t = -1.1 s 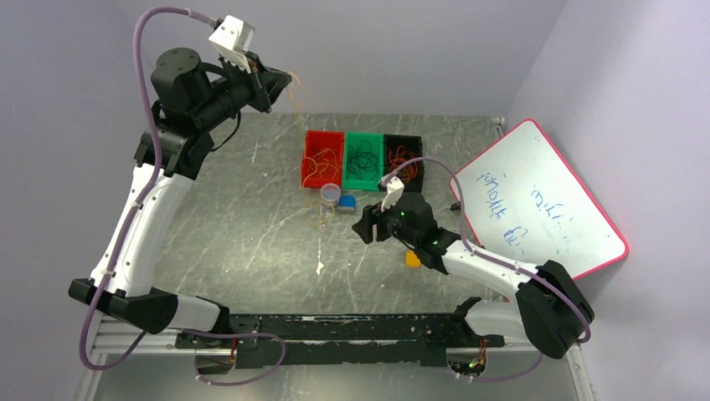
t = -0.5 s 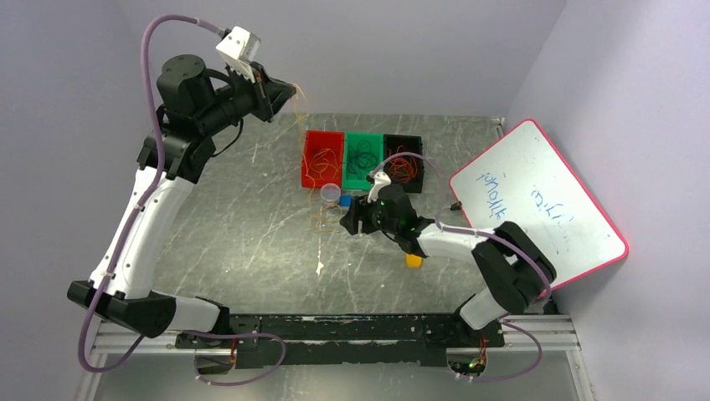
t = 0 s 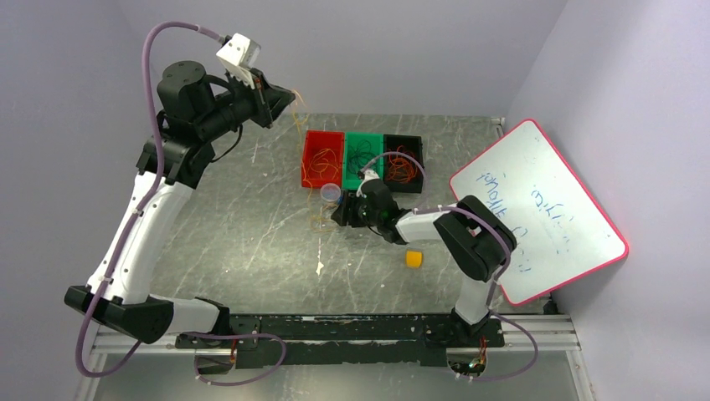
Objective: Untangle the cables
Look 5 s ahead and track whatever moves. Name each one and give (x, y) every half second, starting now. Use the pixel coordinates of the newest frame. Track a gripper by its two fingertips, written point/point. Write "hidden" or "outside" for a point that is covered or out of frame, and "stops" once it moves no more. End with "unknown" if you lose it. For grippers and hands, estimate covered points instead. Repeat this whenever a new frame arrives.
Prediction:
thin yellow cable: (316, 166) (317, 166) (322, 161) (323, 150) (324, 157) (324, 161) (324, 160) (321, 166) stops
robot's left gripper: (293, 94)/(293, 94) (289, 99)/(290, 99) (298, 112)/(299, 112) (314, 126)/(315, 126) (319, 135)/(319, 135) (311, 140)/(322, 141) (286, 144)/(301, 145) (275, 145)/(291, 147) (273, 145)/(290, 146) (272, 144)/(289, 146) (267, 139)/(289, 141)
robot's right gripper: (332, 216)/(344, 215) (334, 207)/(335, 207) (346, 167)/(346, 167) (340, 126)/(340, 126) (333, 118)/(334, 118) (331, 121)/(332, 121) (326, 136)/(326, 136) (317, 159)/(317, 158) (328, 149)/(329, 149) (320, 159)/(321, 159) (313, 152)/(325, 145)

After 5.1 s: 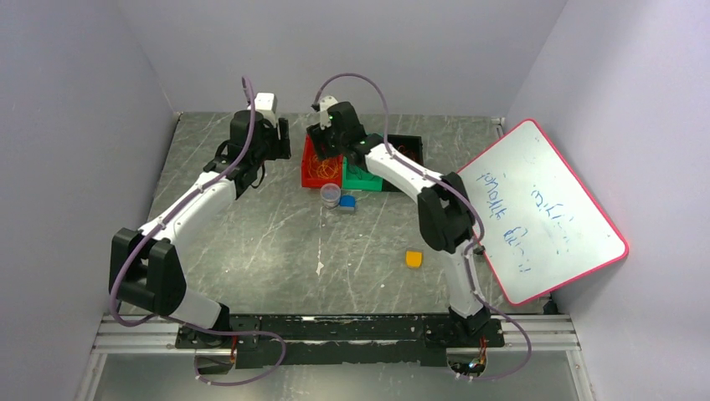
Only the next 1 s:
robot's left gripper: (265, 139)/(288, 141) (244, 132)/(269, 131) (220, 150)/(254, 146)
robot's right gripper: (315, 151)/(331, 142) (364, 155)/(388, 149) (417, 164)/(450, 165)

